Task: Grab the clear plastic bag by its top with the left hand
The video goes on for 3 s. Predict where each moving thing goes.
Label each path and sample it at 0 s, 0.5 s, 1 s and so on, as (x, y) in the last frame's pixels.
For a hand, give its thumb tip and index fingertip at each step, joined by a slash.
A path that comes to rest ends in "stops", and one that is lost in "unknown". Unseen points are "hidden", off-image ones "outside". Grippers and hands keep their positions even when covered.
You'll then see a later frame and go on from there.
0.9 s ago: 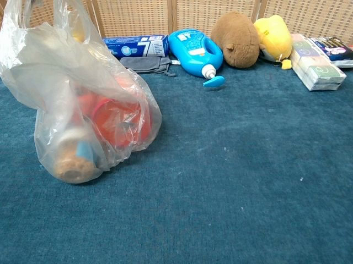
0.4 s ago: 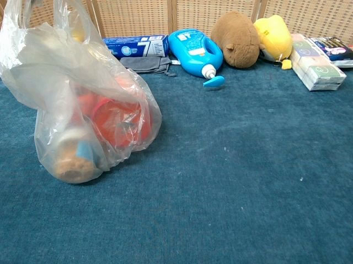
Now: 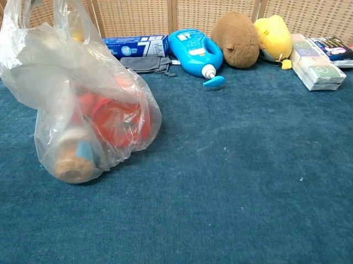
clear plastic bag with items: (77, 95) (77, 95) (77, 95) (77, 95) (78, 97) (79, 88) (88, 73)
left robot hand: outside outside outside (47, 0)/(78, 2) (69, 0)/(105, 5) outside outside

